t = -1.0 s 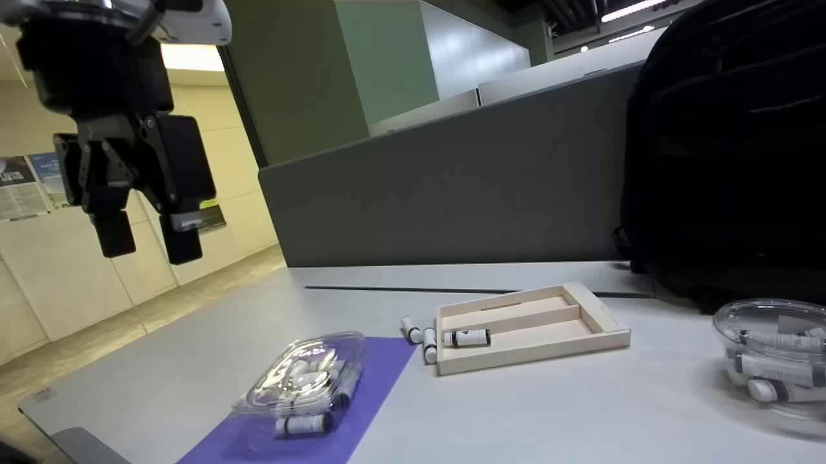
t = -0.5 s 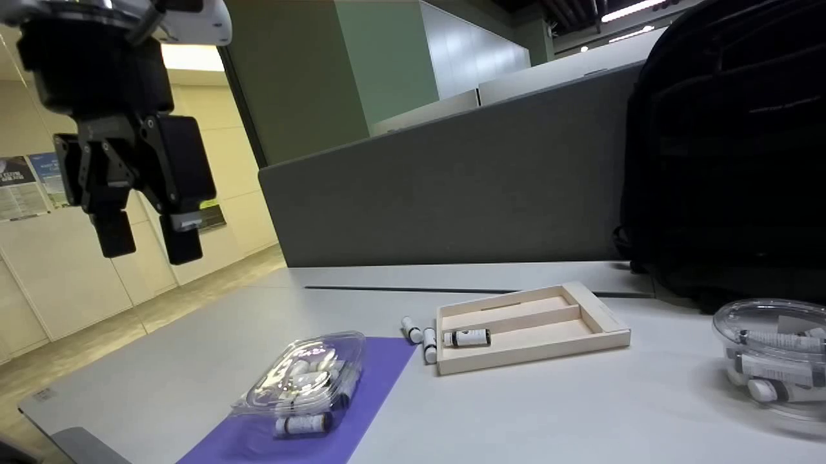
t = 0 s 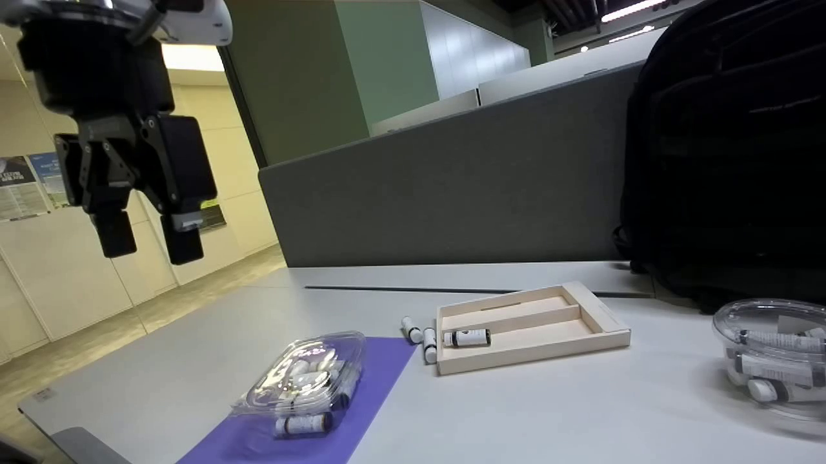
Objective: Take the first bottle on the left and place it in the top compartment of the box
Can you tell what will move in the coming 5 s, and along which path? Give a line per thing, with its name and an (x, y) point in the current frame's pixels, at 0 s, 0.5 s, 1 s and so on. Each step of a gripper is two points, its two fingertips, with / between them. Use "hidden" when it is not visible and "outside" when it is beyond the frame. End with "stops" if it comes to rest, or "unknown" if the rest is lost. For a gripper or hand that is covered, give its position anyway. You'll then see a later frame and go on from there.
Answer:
gripper: (189, 258)/(126, 253) (300, 238)/(237, 240) (383, 245)/(322, 254) (423, 245)/(368, 260) (431, 230)/(383, 248) (416, 252)/(374, 268) (424, 283)/(381, 294) (424, 302)/(382, 312) (429, 308)/(388, 321) (428, 311)/(389, 327) (421, 322)/(396, 332)

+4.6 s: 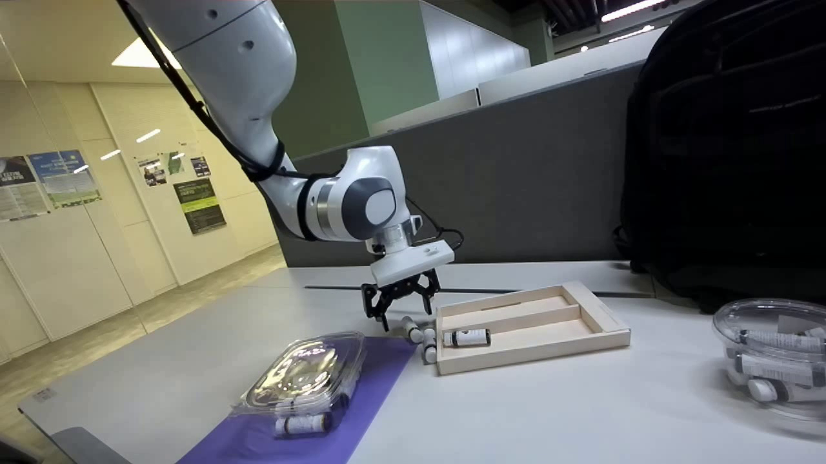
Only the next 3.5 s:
small white bottle: (412, 330) (413, 325) (417, 315) (441, 281) (467, 292) (475, 300) (483, 307) (488, 311)
gripper: (427, 312)/(389, 328) (419, 323)/(398, 332) (418, 310)/(407, 315) (449, 274)/(437, 279) (470, 290)/(457, 295) (470, 310)/(456, 315) (469, 280)/(435, 292) (458, 248)/(417, 264)

